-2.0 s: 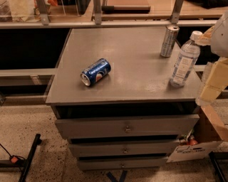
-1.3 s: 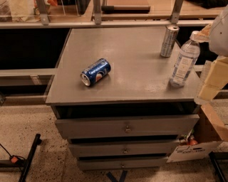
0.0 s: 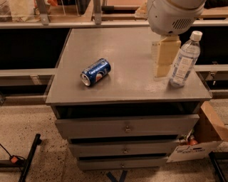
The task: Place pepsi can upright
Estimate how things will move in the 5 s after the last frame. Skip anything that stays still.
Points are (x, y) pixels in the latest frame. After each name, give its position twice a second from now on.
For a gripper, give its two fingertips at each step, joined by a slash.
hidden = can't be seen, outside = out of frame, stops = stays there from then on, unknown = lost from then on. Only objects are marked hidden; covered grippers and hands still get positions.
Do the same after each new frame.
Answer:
blue Pepsi can: (96, 72) (96, 72) (96, 72) (96, 72) (96, 72) (96, 72) (96, 72) (93, 70) (94, 63) (94, 56) (92, 58)
robot gripper with yellow fingers: (160, 79)/(136, 15) (140, 72)/(108, 19) (121, 73)/(86, 32) (110, 76)/(74, 44) (108, 78)/(72, 50) (105, 80)/(70, 57) (103, 83)/(74, 65) (97, 81)/(79, 67) (97, 74)/(81, 59) (95, 67)/(81, 51) (92, 70)/(78, 52)

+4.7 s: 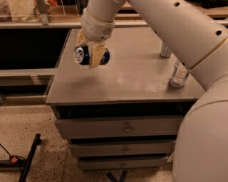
blue Pepsi can: (92, 55) (91, 59) (89, 63) (85, 65) (79, 64) (76, 58) (74, 56) (74, 56) (76, 58) stops
robot gripper with yellow fingers: (92, 67)/(78, 49) (92, 71)/(78, 53) (89, 74)/(77, 55) (84, 75)/(73, 56) (76, 74)/(67, 54) (73, 68)/(65, 47) (71, 66)/(64, 45) (69, 66)/(66, 45) (68, 63)/(71, 45) (67, 62)/(69, 45) (66, 63)/(69, 46)

